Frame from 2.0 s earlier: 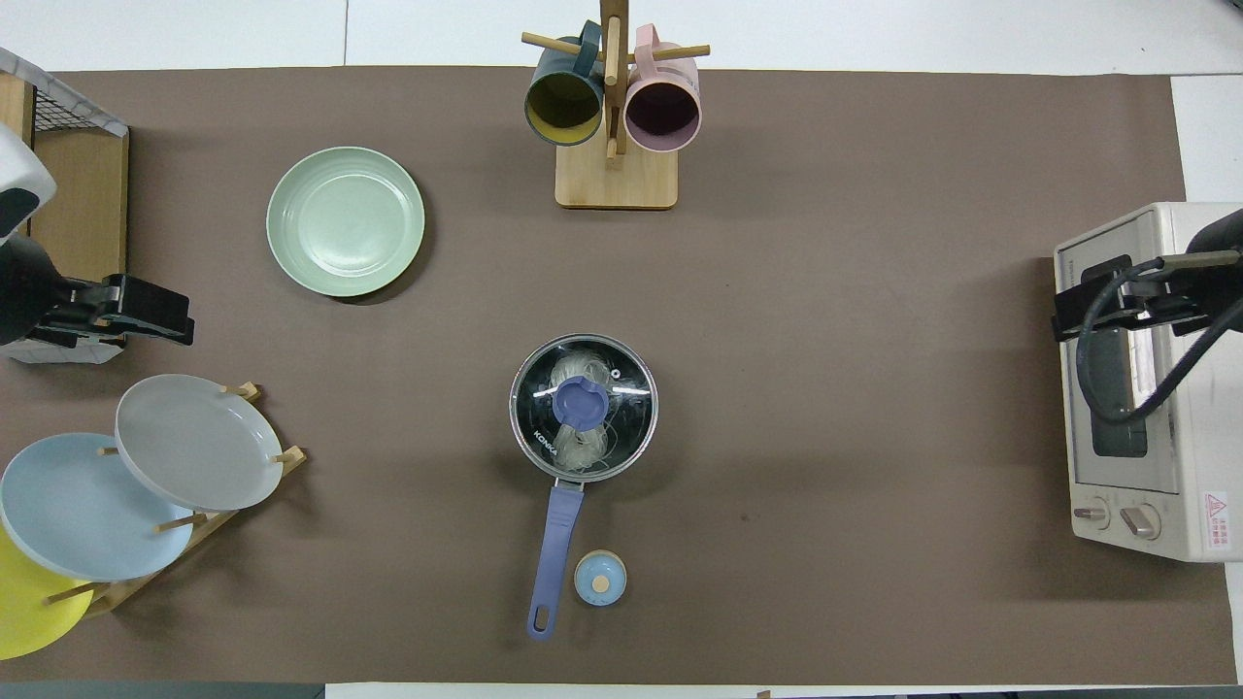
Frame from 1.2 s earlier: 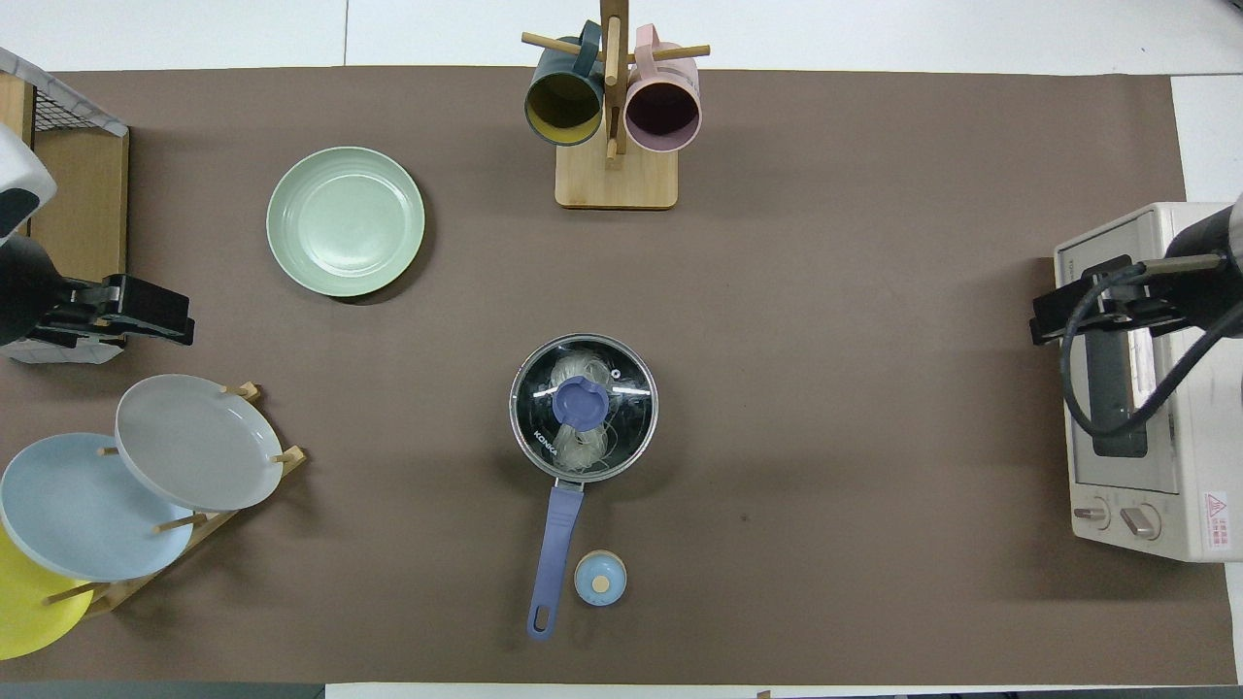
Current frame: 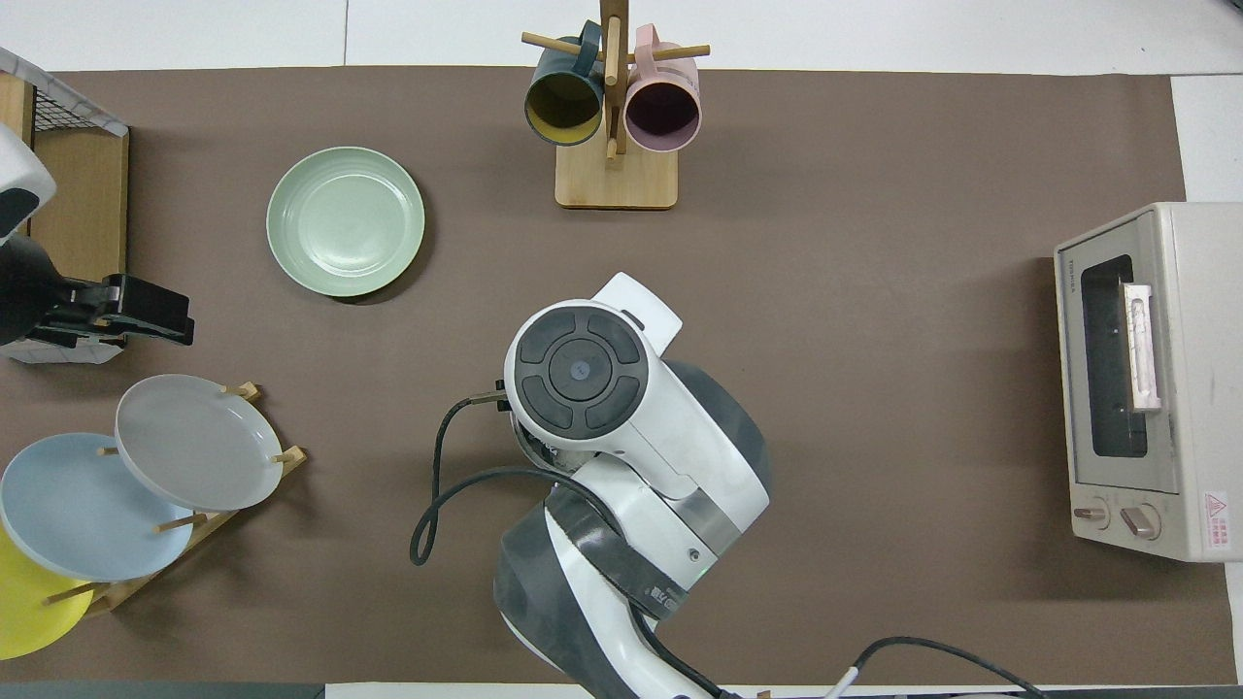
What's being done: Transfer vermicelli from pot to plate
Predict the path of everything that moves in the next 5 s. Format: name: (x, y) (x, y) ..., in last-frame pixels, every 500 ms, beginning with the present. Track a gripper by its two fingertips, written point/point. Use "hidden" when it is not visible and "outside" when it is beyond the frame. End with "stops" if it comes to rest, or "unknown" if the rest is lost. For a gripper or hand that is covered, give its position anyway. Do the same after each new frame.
glass lid with blue knob: (583, 406) (583, 406) hidden hidden hidden hidden (790, 293) (875, 312) (907, 341) (917, 354) (923, 359)
robot's left gripper: (178, 329)/(68, 333) (178, 329)/(68, 333) (178, 329)/(68, 333) (178, 329)/(68, 333) (178, 329)/(68, 333) (178, 329)/(68, 333) (178, 329)/(68, 333) (180, 329)/(70, 333) (264, 346)/(157, 342) (509, 408)/(421, 409) (589, 401)/(513, 409)
robot's right gripper: (623, 387)/(540, 395) (619, 410)/(542, 422) (621, 406)/(544, 417) (619, 400)/(550, 408) (611, 400)/(558, 406) (623, 375)/(569, 382) (779, 299)/(727, 316) (936, 287)/(891, 311) (938, 325)/(897, 349) (955, 338)/(914, 361) (969, 330)/(908, 364)

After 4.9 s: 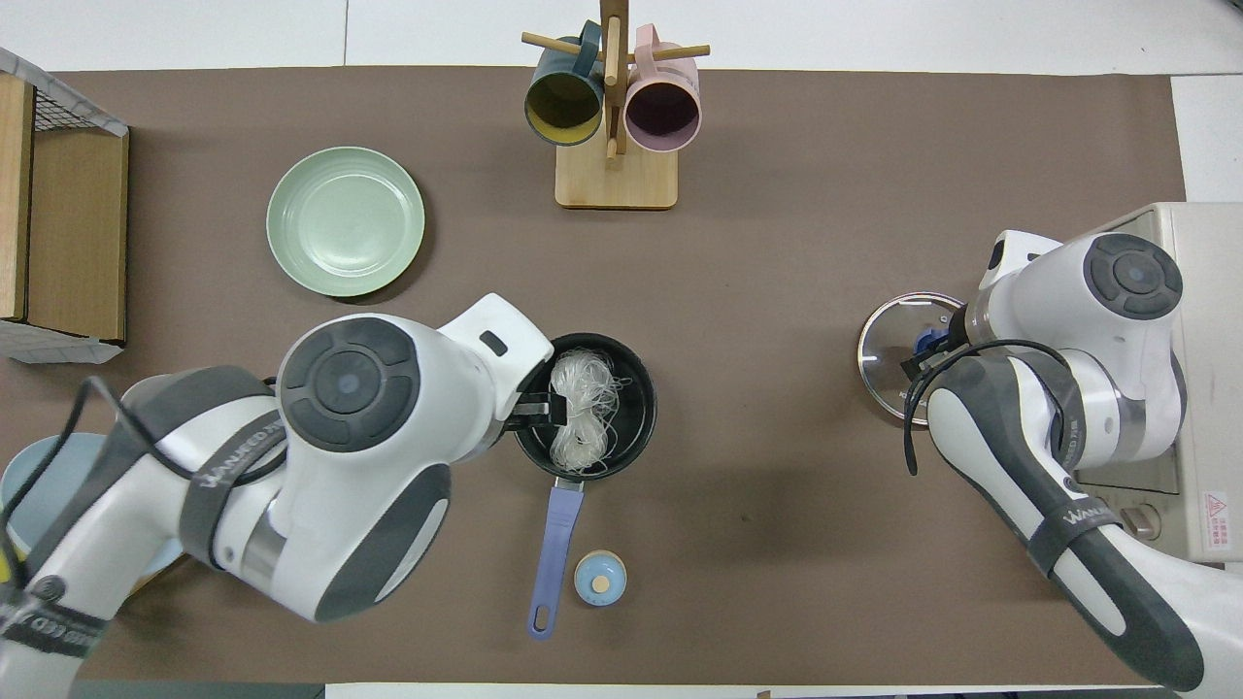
white vermicelli bundle: (581, 408) (581, 408) hidden hidden (556, 386) (374, 292) (312, 233) (329, 219) (343, 218) stops
robot's left gripper: (581, 405)/(503, 412) (607, 401)/(536, 410) (624, 419)/(556, 427) (602, 417)/(583, 419) (569, 396)/(554, 398) (366, 291)/(350, 294) (285, 236)/(270, 239) (323, 226)/(310, 227) (348, 224)/(320, 225) (285, 210)/(206, 213) (166, 280)/(64, 288)
robot's right gripper: (964, 335)/(908, 366) (995, 309)/(928, 342) (1095, 276)/(1008, 307) (1192, 287)/(1090, 318) (1222, 314)/(1116, 341) (1233, 313)/(1124, 339) (1240, 316)/(1131, 340) (1241, 319)/(1134, 340) (1227, 323)/(1120, 343) (1221, 331)/(1115, 350) (1225, 320)/(1117, 340)

